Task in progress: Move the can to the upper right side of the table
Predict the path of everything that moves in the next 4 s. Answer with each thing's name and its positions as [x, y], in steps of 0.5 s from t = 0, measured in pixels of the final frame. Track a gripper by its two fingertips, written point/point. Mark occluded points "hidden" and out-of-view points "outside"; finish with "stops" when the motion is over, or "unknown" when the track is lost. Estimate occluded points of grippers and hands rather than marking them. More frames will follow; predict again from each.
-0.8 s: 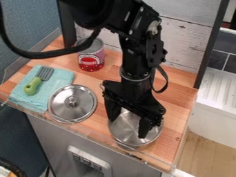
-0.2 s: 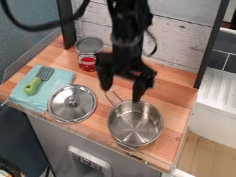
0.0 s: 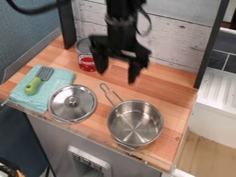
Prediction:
pink and red cherry can: [90, 54] [90, 54] [90, 54] [90, 54] [90, 54] [98, 58] [131, 71] [159, 82] [167, 86]
black robot gripper: [101, 73]/[131, 83] [78, 47]/[106, 51] [64, 32]/[91, 33] [64, 35]/[90, 34] [68, 45]/[90, 43] [81, 52]/[101, 48] [113, 67]/[133, 60] [139, 76]/[160, 68] [140, 59]/[167, 55]

